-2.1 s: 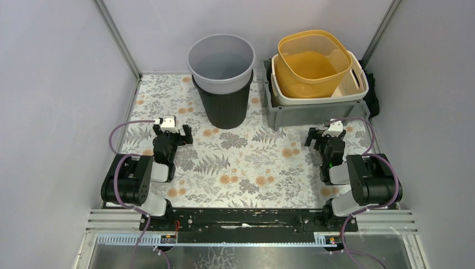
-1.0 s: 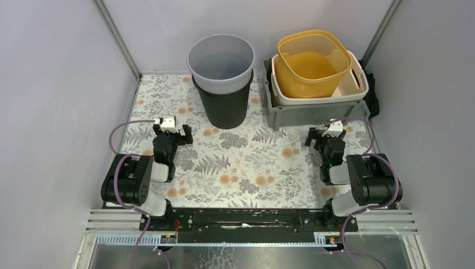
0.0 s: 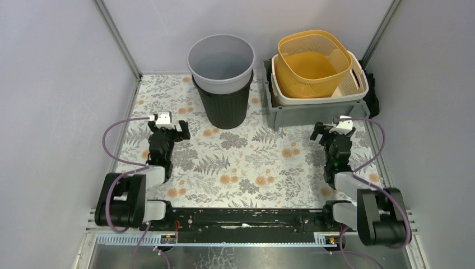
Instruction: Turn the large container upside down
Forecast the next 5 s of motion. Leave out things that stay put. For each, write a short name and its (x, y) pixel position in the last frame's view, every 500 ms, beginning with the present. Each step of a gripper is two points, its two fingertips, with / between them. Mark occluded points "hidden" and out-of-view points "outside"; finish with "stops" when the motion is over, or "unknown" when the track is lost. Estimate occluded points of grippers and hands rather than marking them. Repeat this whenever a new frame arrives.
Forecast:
robot's left gripper: (165, 121)/(186, 120) (162, 99)/(183, 97) (158, 83)/(176, 80) (158, 85)/(171, 80) (162, 78)/(175, 69) (165, 70)/(180, 60) (164, 64)/(181, 53) (167, 62)/(183, 49) (170, 71)/(187, 58) (170, 69)/(189, 58) (180, 69)/(200, 61)
robot's right gripper: (316, 125)/(337, 128) (320, 111)/(341, 115) (325, 103)/(344, 110) (307, 95)/(323, 102) (296, 94)/(309, 99) (286, 86)/(297, 92) (272, 61)/(283, 67) (272, 61)/(282, 68) (264, 66)/(269, 72) (265, 86)/(275, 90) (266, 94)/(277, 97)

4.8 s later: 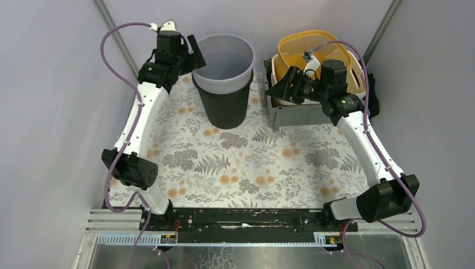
grey plastic bin: (222, 78) (222, 78) (226, 85) (226, 103) (236, 122) (239, 122) (239, 122) (241, 120) (245, 120) (248, 119) (249, 118)
black ribbed bin: (223, 87) (223, 87) (227, 94) (226, 112) (236, 131) (239, 131) (239, 131) (241, 129) (245, 129) (248, 127) (249, 126)
robot's left gripper: (177, 67)/(198, 58) (183, 69)/(194, 65) (192, 68)/(192, 68) (192, 78)/(192, 78) (207, 99)/(207, 99) (207, 96)/(208, 96) (208, 96)/(208, 95) (209, 94)/(210, 94) (216, 92)/(216, 92) (220, 86)/(227, 86) (210, 80)/(231, 79)
robot's right gripper: (266, 92)/(276, 96) (267, 95)/(277, 98) (269, 99)/(278, 101) (272, 93)/(284, 95) (267, 96)/(281, 96) (269, 99)/(284, 99) (267, 101)/(282, 100) (270, 100)/(285, 98) (246, 105)/(258, 98) (221, 126)/(233, 115) (222, 128)/(233, 117)

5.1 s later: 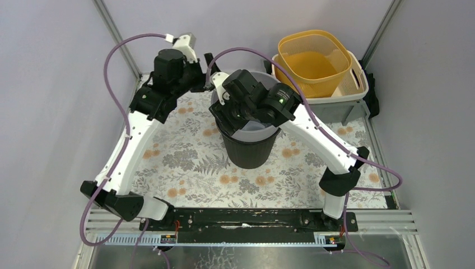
grey plastic bin: (249, 117) (254, 114) (255, 114) (237, 117) (221, 121) (221, 121) (222, 119) (224, 118) (228, 116) (232, 115) (245, 111)
black ribbed bin: (249, 126) (252, 123) (252, 123) (225, 123) (202, 124) (203, 125) (203, 123) (206, 120) (209, 119) (213, 118) (219, 117)
robot's left gripper: (201, 77)/(223, 74) (181, 82)/(202, 74) (177, 84)/(198, 77) (178, 92)/(198, 87) (184, 112)/(203, 107) (202, 121)/(221, 119) (208, 114)/(213, 114) (210, 111)/(214, 111) (212, 109)/(216, 109) (215, 110)/(219, 110) (216, 106)/(221, 106)
robot's right gripper: (222, 128)/(233, 117) (227, 126)/(229, 124) (228, 120)/(231, 119) (217, 117)/(220, 116) (224, 119)/(226, 119) (222, 118)/(224, 118) (220, 117)/(222, 116) (222, 116)/(224, 116) (225, 116)/(227, 116) (227, 115)/(230, 115) (235, 112)/(237, 111)

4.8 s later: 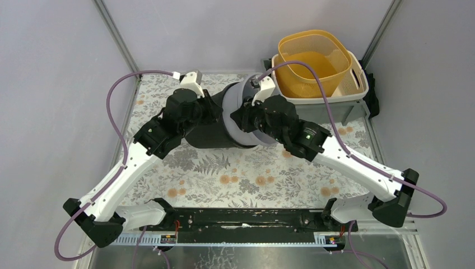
grey plastic bin: (240, 114) (255, 104) (271, 99) (287, 98) (304, 96) (296, 111) (288, 130) (290, 139) (305, 139) (313, 140) (313, 142)
black ribbed bin: (219, 117) (220, 115) (219, 113) (217, 111) (215, 110) (212, 110) (212, 108) (210, 105) (212, 104) stops
robot's left gripper: (217, 108)/(221, 108) (211, 104)/(216, 103) (207, 105)/(212, 104) (206, 104)/(211, 104) (189, 103)/(193, 102) (182, 125)/(188, 123) (180, 126)/(191, 122) (181, 121)/(195, 117) (183, 117)/(199, 113) (184, 117)/(201, 112) (187, 111)/(203, 106)
robot's right gripper: (231, 114)/(234, 113) (245, 102)/(247, 102) (258, 97)/(261, 96) (301, 87)/(304, 86) (306, 97)/(308, 96) (285, 113)/(287, 111) (276, 130)/(279, 128) (273, 140)/(275, 139) (280, 138)/(282, 137) (286, 139)/(289, 138) (281, 139)/(294, 135)

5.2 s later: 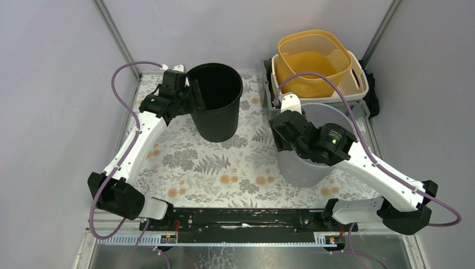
grey plastic bin: (312, 143) (312, 143) (312, 143) (312, 143) (312, 143) (312, 143) (312, 143) (309, 139) (303, 133) (287, 135) (263, 136)
black ribbed bin: (215, 102) (220, 98) (225, 92) (228, 89) stops
robot's left gripper: (188, 108)/(204, 104) (190, 101)/(205, 96) (194, 85)/(209, 79) (196, 76)/(212, 69) (199, 66)/(214, 60) (188, 57)/(209, 49) (197, 104)/(213, 99) (198, 129)/(213, 125) (200, 133)/(215, 129) (196, 128)/(211, 125) (181, 113)/(196, 112)
robot's right gripper: (279, 138)/(295, 132) (277, 141)/(292, 135) (276, 142)/(292, 135) (273, 148)/(287, 142) (275, 147)/(289, 142) (278, 145)/(289, 141) (278, 147)/(288, 143) (280, 145)/(283, 144) (275, 141)/(277, 140) (266, 136)/(268, 136) (251, 134)/(253, 133)

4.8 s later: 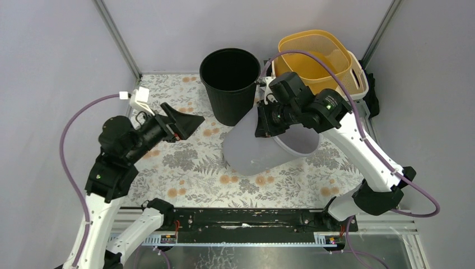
grey plastic bin: (272, 136) (251, 139) (233, 143) (230, 147) (221, 151) (201, 151) (184, 148) (174, 143) (167, 136) (159, 128) (158, 126)
black ribbed bin: (231, 86) (231, 86) (231, 86) (231, 86) (231, 86) (231, 86) (229, 83) (225, 79) (224, 78) stops
robot's left gripper: (188, 119)/(203, 116) (182, 116)/(197, 116) (185, 127)/(200, 125) (187, 129)/(202, 127) (188, 131)/(203, 128) (188, 129)/(203, 127) (187, 128)/(201, 126) (187, 127)/(201, 125) (184, 121)/(199, 119) stops
robot's right gripper: (256, 134)/(258, 134) (238, 133)/(239, 133) (231, 138)/(232, 137) (230, 141)/(231, 141) (225, 143)/(226, 143) (212, 137)/(213, 137) (199, 130)/(199, 131) (190, 123)/(190, 124) (187, 121)/(186, 122) (180, 116)/(180, 117) (182, 118)/(180, 121)

